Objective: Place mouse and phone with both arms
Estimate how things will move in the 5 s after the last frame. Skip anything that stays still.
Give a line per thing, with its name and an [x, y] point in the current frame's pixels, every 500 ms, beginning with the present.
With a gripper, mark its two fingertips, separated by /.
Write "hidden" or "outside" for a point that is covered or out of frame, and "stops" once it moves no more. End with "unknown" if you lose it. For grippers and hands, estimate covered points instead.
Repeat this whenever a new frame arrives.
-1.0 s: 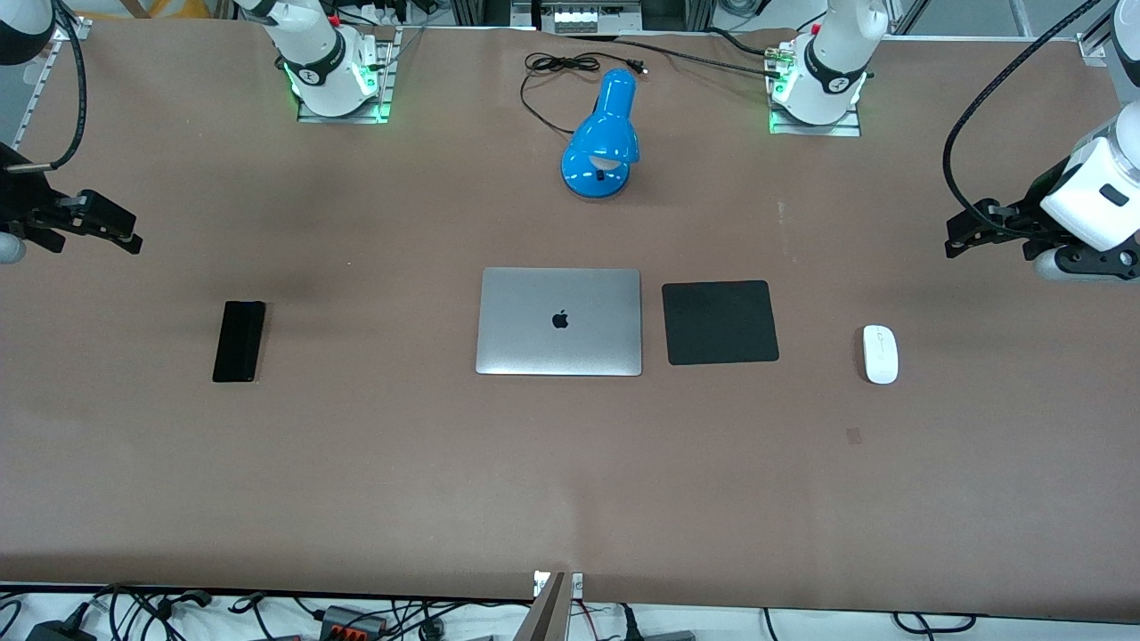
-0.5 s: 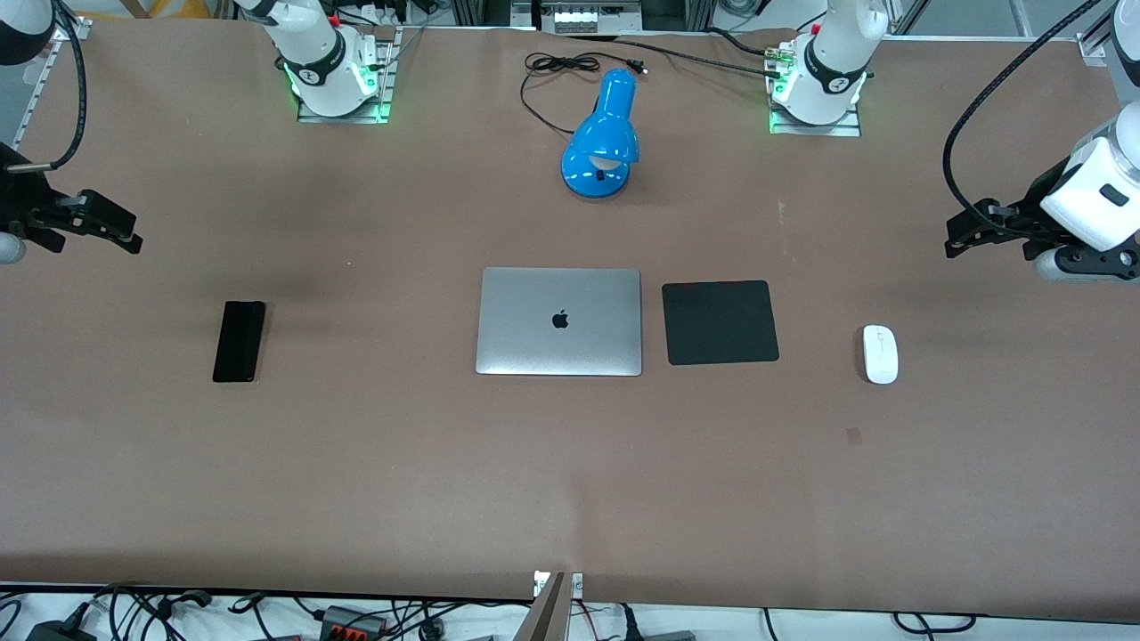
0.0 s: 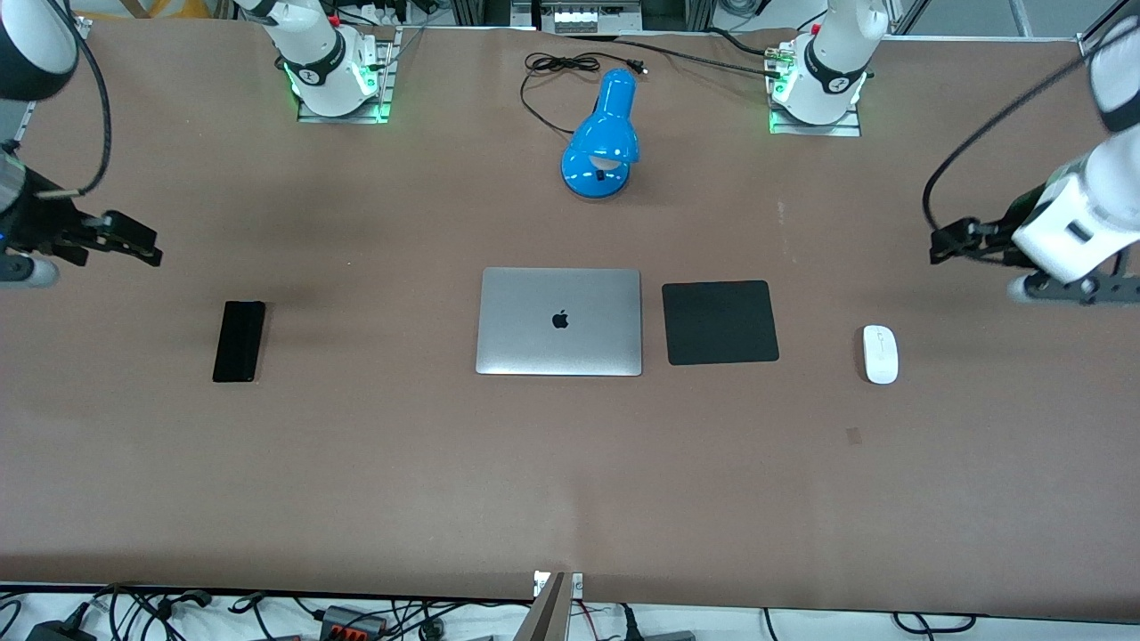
black phone: [239, 340] [239, 340] [239, 340] [239, 340] [239, 340] [239, 340] [238, 340] [240, 341] [255, 345] [330, 344] [387, 341]
white computer mouse: [880, 354] [880, 354] [880, 354] [879, 354] [888, 352] [892, 343] [816, 320] hidden [730, 328] stops
robot's left gripper: [933, 258]/[1001, 260] [891, 322]/[947, 322] [865, 362]/[912, 364] [852, 358]/[897, 360] [861, 361]/[891, 363] [881, 347]/[914, 349] [774, 326]/[808, 325] [720, 334]/[750, 332] [711, 333]/[746, 331] [737, 353]/[785, 350] [805, 345]/[863, 347]
robot's right gripper: [88, 260]/[155, 260] [144, 308]/[201, 309] [175, 336]/[223, 342] [206, 337]/[251, 342] [211, 332]/[254, 338] [214, 335]/[257, 341] [216, 335]/[258, 341] [220, 336]/[255, 340] [225, 341]/[264, 341] [314, 343]/[352, 341] [369, 340]/[406, 339]

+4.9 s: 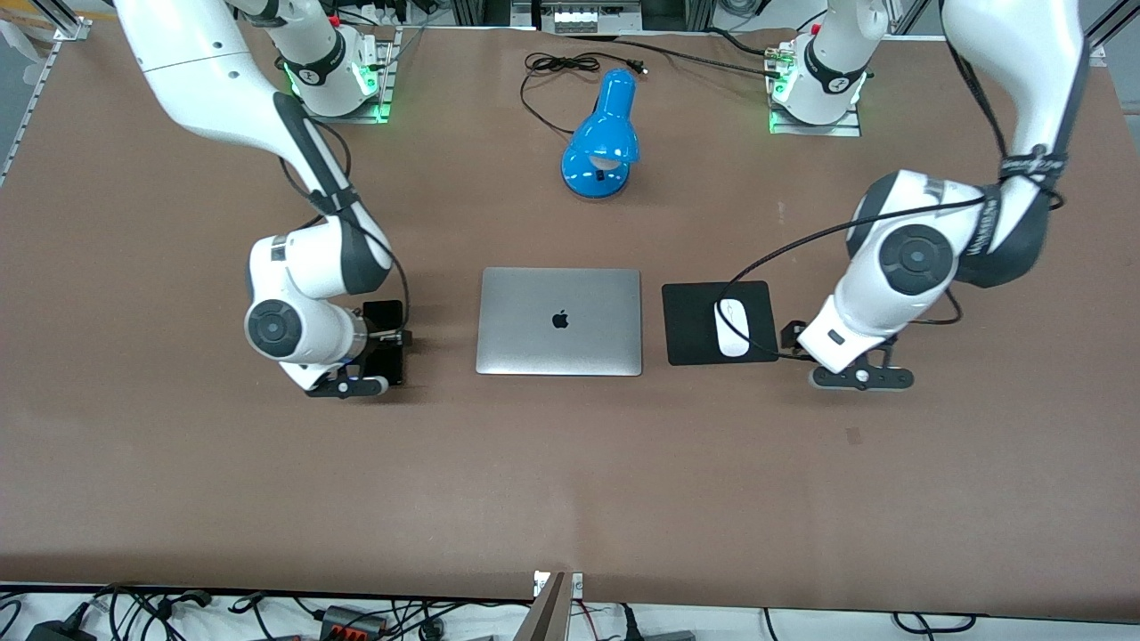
black phone: [381, 342] [417, 334] [439, 325] stops
robot's left gripper: [796, 348]/[853, 349] [855, 317]/[920, 320] [890, 301]/[960, 308] [965, 266]/[1036, 267] [947, 246]/[1016, 250] stops
robot's right gripper: [362, 341]/[400, 340] [398, 331]/[435, 331] [420, 321]/[456, 324] [422, 321]/[461, 324] [395, 326]/[444, 330] [282, 343]/[339, 351] [151, 305]/[214, 313] [52, 294]/[121, 297] [67, 278]/[137, 279] [79, 243]/[148, 243] [78, 247]/[146, 247]

